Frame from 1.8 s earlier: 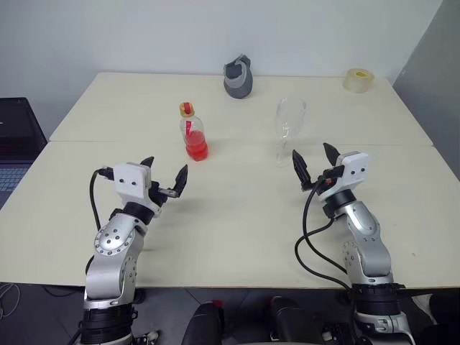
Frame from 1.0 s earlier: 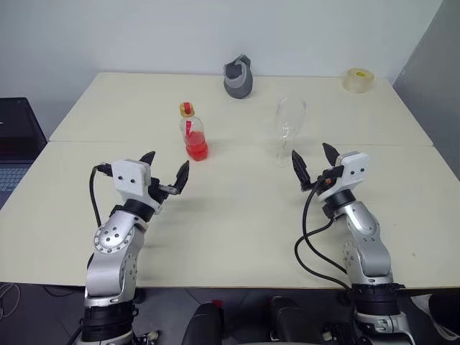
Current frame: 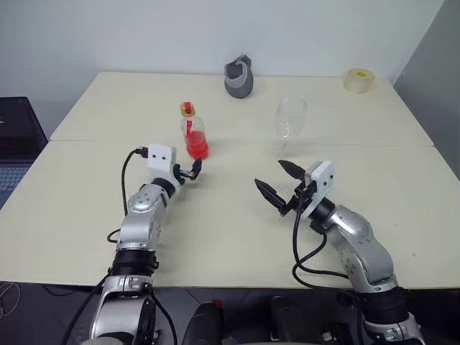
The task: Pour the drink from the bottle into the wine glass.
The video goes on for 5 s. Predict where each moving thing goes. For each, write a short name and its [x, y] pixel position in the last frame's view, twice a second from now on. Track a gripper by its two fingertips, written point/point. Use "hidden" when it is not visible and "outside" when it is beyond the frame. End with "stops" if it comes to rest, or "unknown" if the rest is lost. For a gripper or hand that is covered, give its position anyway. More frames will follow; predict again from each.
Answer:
plastic bottle with red drink: [193, 134] [193, 134] [193, 134] [197, 133] [228, 154] [249, 181] [254, 187] [255, 191] [264, 188] [274, 191] [272, 192]
yellow and red bottle cap: [187, 109] [187, 109] [187, 109] [191, 109] [226, 130] [253, 159] [259, 165] [260, 167] [267, 163] [278, 165] [277, 167]
left gripper: [171, 152]/[200, 158] [177, 146]/[206, 150] [183, 139]/[212, 142] [186, 137]/[211, 139] [219, 153]/[238, 161] [243, 179]/[259, 189] [248, 185]/[263, 197] [250, 188]/[263, 200] [259, 186]/[274, 197] [270, 189]/[284, 201] [268, 190]/[281, 201]
right gripper: [254, 179]/[278, 160] [249, 182]/[272, 161] [244, 183]/[267, 160] [241, 180]/[264, 157] [246, 180]/[268, 154] [241, 176]/[261, 147] [244, 167]/[255, 152] [249, 173]/[251, 159] [262, 175]/[271, 147] [261, 162]/[285, 141] [263, 165]/[277, 154]

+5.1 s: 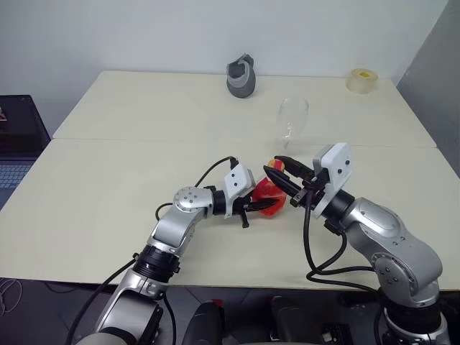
plastic bottle with red drink: [271, 192] [267, 199] [264, 186] [266, 186] [266, 186] [264, 183] stops
yellow and red bottle cap: [276, 167] [272, 175] [269, 163] [270, 164] [270, 163] [270, 160] stops
left gripper: [267, 190]/[280, 201] [264, 198]/[275, 209] [257, 181]/[272, 192] [258, 181]/[273, 192] [258, 181]/[273, 191] stops
right gripper: [264, 166]/[275, 157] [262, 180]/[266, 167] [264, 179]/[278, 152] [261, 165]/[280, 140] [274, 157]/[296, 134] [257, 165]/[275, 139] [259, 160]/[278, 137] [270, 175]/[286, 149] [257, 157]/[276, 135] [277, 164]/[296, 142] [261, 167]/[278, 145]

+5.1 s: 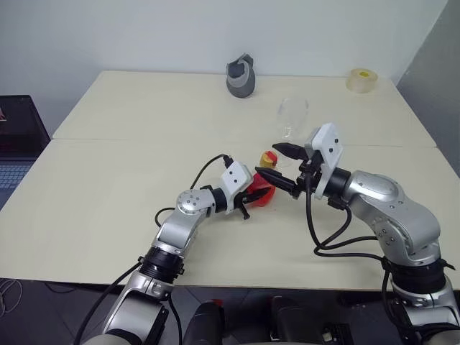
plastic bottle with red drink: [264, 182] [264, 182] [266, 182] [268, 182] [272, 184] [274, 182] [212, 152] [172, 142] [168, 141] stops
yellow and red bottle cap: [269, 159] [268, 158] [287, 164] [312, 172] [337, 193] [343, 211] [339, 209] hidden hidden hidden hidden
left gripper: [256, 178]/[272, 188] [256, 178]/[271, 188] [257, 178]/[273, 189] [258, 179]/[275, 190] [262, 181]/[279, 192] [264, 180]/[282, 191] [202, 152]/[221, 158] [164, 142]/[183, 146] [158, 146]/[187, 150] [156, 161]/[186, 167] [194, 166]/[218, 183]
right gripper: [255, 167]/[272, 145] [257, 159]/[265, 148] [276, 165]/[285, 155] [301, 172]/[310, 164] [325, 192]/[336, 185] [322, 216]/[344, 203] [292, 194]/[308, 170] [229, 179]/[247, 151] [224, 180]/[241, 152] [245, 181]/[264, 157] [275, 163]/[303, 156]

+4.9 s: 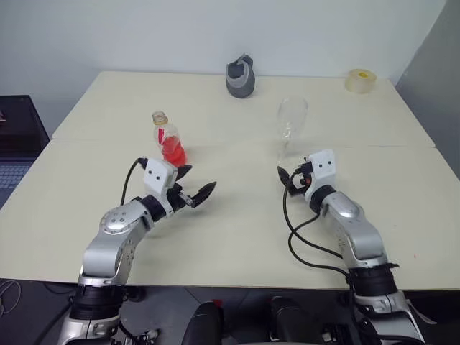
clear wine glass: [289, 130] [289, 130] [269, 136] [248, 141] [230, 149] [227, 157] stops
left gripper: [192, 166]/[216, 182] [205, 167]/[224, 189] [196, 171]/[216, 193] [187, 174]/[207, 196] [178, 177]/[198, 199] [172, 162]/[196, 185] [170, 158]/[195, 182] [167, 154]/[192, 178] [156, 159]/[183, 183] [142, 158]/[175, 175] [142, 155]/[173, 166]
right gripper: [277, 166]/[305, 158] [267, 150]/[294, 145] [252, 156]/[272, 151] [237, 162]/[250, 157] [224, 169]/[231, 165] [222, 175]/[229, 171] [217, 186]/[230, 172] [218, 196]/[235, 175] [236, 206]/[252, 183] [254, 224]/[263, 190] [251, 210]/[263, 175]

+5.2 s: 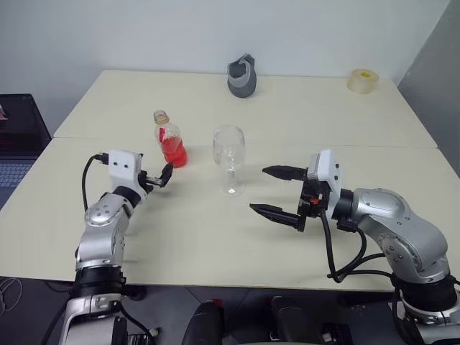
plastic bottle with red drink: [168, 141] [168, 141] [169, 141] [171, 142] [167, 137] [178, 123] [188, 109] [190, 105] [189, 104] [189, 102] [191, 97]
left gripper: [142, 154]/[172, 162] [153, 147]/[180, 155] [161, 144]/[189, 150] [162, 142]/[184, 147] [159, 139]/[179, 142] [167, 122]/[186, 129] [175, 105]/[193, 115] [181, 96]/[193, 114] [185, 91]/[190, 115] [188, 87]/[189, 114] [189, 81]/[191, 109]
right gripper: [249, 205]/[262, 170] [246, 203]/[259, 165] [245, 205]/[259, 167] [243, 203]/[258, 166] [241, 201]/[257, 164] [238, 188]/[257, 155] [235, 175]/[257, 145] [235, 172]/[258, 144] [235, 169]/[258, 142] stops

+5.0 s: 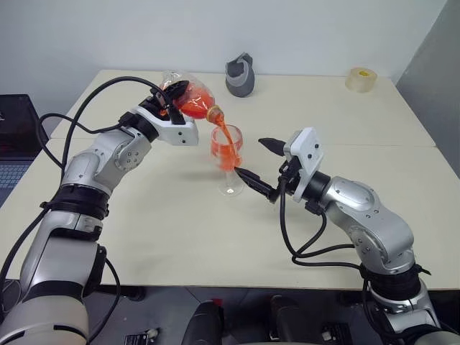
plastic bottle with red drink: [191, 97] [188, 96] [187, 95] [186, 94] [191, 95] [189, 93] [165, 105] [146, 141] stops
left gripper: [189, 81]/[191, 109] [185, 80]/[188, 109] [185, 79]/[187, 107] [185, 78]/[186, 106] [189, 79]/[191, 106] [182, 83]/[191, 103] [154, 104]/[172, 112] [138, 141]/[158, 143] [136, 147]/[157, 150] [130, 157]/[160, 161] [123, 162]/[155, 165]
right gripper: [234, 167]/[258, 140] [234, 167]/[257, 140] [232, 168]/[257, 141] [231, 171]/[256, 143] [230, 172]/[254, 145] [227, 178]/[250, 148] [224, 188]/[243, 154] [222, 196]/[239, 162] [221, 197]/[238, 164] [224, 195]/[241, 162] [231, 193]/[249, 162]

